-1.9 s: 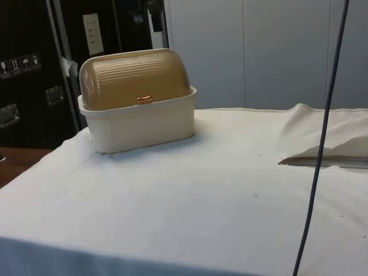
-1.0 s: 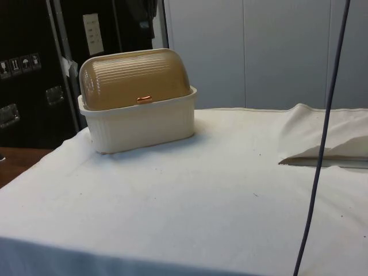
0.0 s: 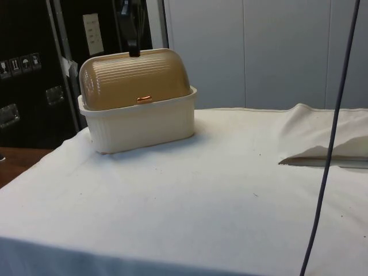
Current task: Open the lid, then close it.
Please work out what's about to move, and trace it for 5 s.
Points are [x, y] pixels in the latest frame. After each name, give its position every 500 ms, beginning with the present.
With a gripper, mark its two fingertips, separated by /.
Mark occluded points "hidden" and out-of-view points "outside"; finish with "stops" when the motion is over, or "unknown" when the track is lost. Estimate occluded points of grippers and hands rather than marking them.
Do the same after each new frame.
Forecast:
black robot gripper: [135, 56]/[133, 42] [137, 62]/[136, 48] [139, 66]/[138, 54] [141, 68]/[139, 60] [145, 72]/[144, 66] [148, 76]/[148, 73] [149, 82]/[148, 79] [147, 92]/[146, 90] [144, 103]/[145, 100] [144, 108]/[148, 105] [150, 115]/[154, 112]

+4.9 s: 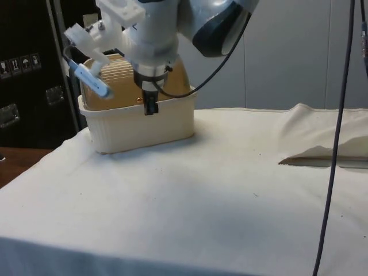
translucent amber lid with copper handle: [136, 80] [136, 80] [136, 80] [136, 80] [136, 80] [136, 79] [136, 78] [135, 74] [134, 68] stops
black robot gripper: [149, 114]/[154, 112] [152, 115]/[154, 113] [151, 118]/[152, 115] [150, 117]/[150, 114] [149, 115]/[149, 113] [148, 113]/[148, 110] [147, 108]/[147, 105] [144, 98]/[144, 95] [137, 86]/[137, 83] [134, 77]/[134, 74] [131, 68]/[131, 66]

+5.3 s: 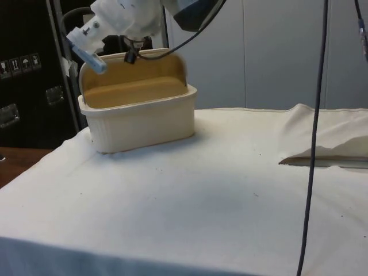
black robot gripper: [129, 63]/[129, 60] [125, 54]/[126, 52] [124, 46]/[125, 43] [122, 37]/[122, 35] [123, 36]/[124, 34] [130, 38]/[131, 36] [134, 40]/[134, 37] [133, 42]/[133, 40] [132, 47]/[132, 45] [131, 52]/[131, 49] [129, 56]/[129, 53]

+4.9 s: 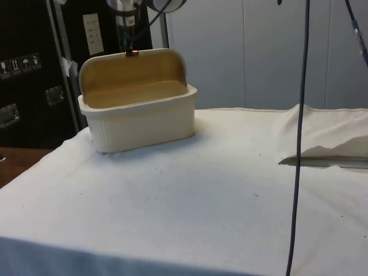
translucent amber lid with copper handle: [133, 71] [133, 69] [133, 66] [133, 66] [134, 70] [135, 76] [136, 80] stops
black robot gripper: [129, 55]/[129, 53] [128, 58]/[128, 55] [127, 62]/[127, 59] [127, 67]/[127, 65] [128, 71]/[128, 69] [131, 76]/[132, 73] [136, 79]/[137, 77] [145, 82]/[145, 79] [153, 84]/[153, 81] [155, 84]/[155, 75] [157, 84]/[158, 69]

